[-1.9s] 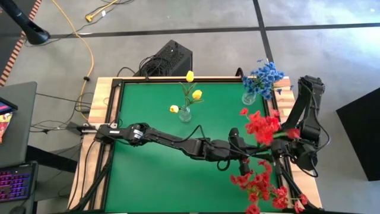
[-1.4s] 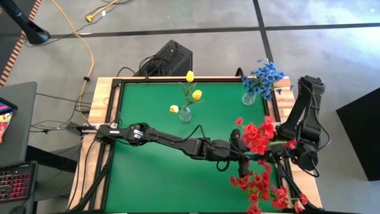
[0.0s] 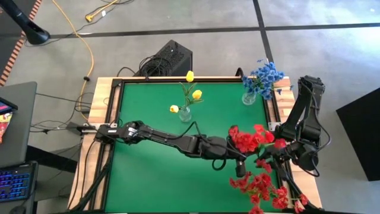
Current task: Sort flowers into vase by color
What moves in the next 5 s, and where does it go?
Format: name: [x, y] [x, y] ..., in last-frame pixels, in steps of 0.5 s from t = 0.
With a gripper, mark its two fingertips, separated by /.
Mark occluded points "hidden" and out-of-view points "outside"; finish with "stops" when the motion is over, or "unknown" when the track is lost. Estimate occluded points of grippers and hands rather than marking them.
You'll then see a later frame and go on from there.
red flower bunch: [254, 144] [251, 156] [244, 171] [241, 176] [242, 172] [243, 170] [244, 169] [247, 171] [252, 174] [252, 175] [253, 179]
red flower bunch: [262, 190] [263, 191] [265, 192] [266, 193] [266, 192] [267, 194] [269, 198] [267, 197] [262, 194] [259, 194] [258, 194]
robot's left gripper: [259, 149]/[259, 150] [254, 161]/[254, 161] [242, 167]/[242, 167] [248, 182]/[248, 182] [252, 180]/[252, 180] [252, 177]/[252, 177] [254, 175]/[254, 175] [256, 180]/[256, 180] [257, 179]/[257, 179] [254, 180]/[254, 180] [254, 181]/[254, 183]
robot's right gripper: [256, 167]/[255, 162] [262, 172]/[257, 161] stops

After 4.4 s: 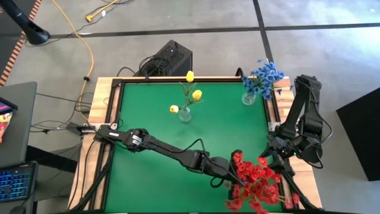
red flower bunch: [252, 175] [253, 177] [254, 185] [255, 189] [255, 186] stops
robot's left gripper: [255, 179]/[255, 179] [254, 181]/[254, 183] [253, 185]/[253, 188] [253, 187]/[250, 195] [251, 180]/[248, 190] [244, 170]/[239, 184] [238, 157]/[235, 171] [218, 135]/[217, 149] [194, 125]/[194, 139] [178, 121]/[180, 135] [161, 124]/[161, 137]
robot's right gripper: [263, 169]/[258, 159] [263, 169]/[258, 159] [263, 169]/[258, 159] [263, 165]/[258, 155] [260, 157]/[256, 148] [259, 155]/[256, 146] [258, 153]/[255, 144] [252, 140]/[252, 131] [245, 130]/[247, 121] [238, 126]/[241, 118] [239, 119]/[240, 115]

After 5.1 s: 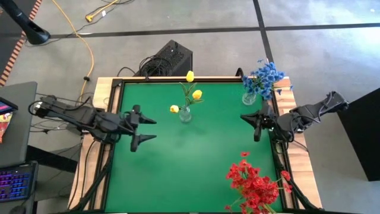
robot's left gripper: [158, 124]/[158, 136] [149, 127]/[148, 138] [142, 125]/[140, 136] [145, 132]/[141, 143] [147, 133]/[143, 144] [148, 137]/[143, 148] stops

